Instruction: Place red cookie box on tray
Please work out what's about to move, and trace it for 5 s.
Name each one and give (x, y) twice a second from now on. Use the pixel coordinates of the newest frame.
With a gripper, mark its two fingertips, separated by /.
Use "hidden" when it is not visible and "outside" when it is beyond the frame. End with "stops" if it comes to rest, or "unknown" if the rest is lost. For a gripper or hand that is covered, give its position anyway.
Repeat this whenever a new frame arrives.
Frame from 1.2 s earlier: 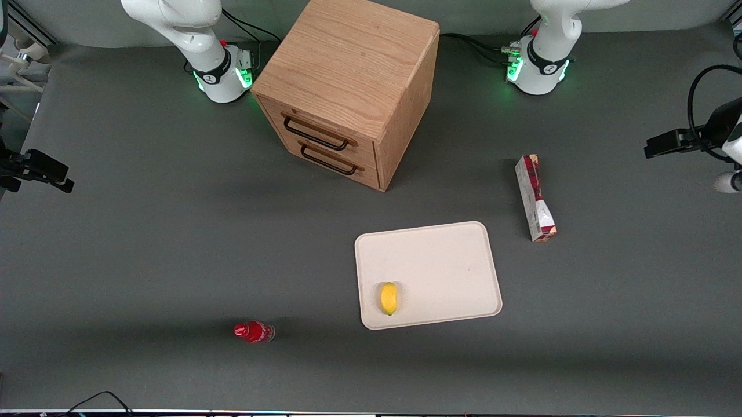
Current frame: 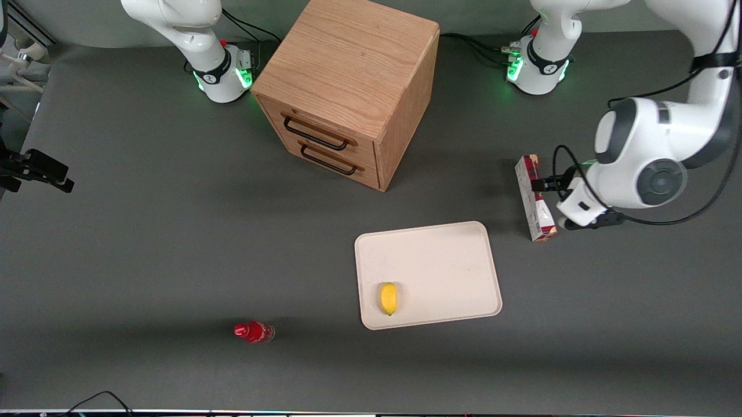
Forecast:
red cookie box: (534, 198) (537, 200) (540, 202) (538, 209) (518, 230) (497, 252) (479, 270) stops
right gripper: (532, 181)/(532, 189) (530, 183)/(531, 190) (529, 185)/(530, 192) (522, 191)/(523, 198) (499, 212)/(500, 218) (475, 232)/(476, 239) (456, 250)/(457, 257) (458, 255)/(459, 263) (481, 245)/(482, 253) (543, 193)/(543, 202) (612, 132)/(611, 143)

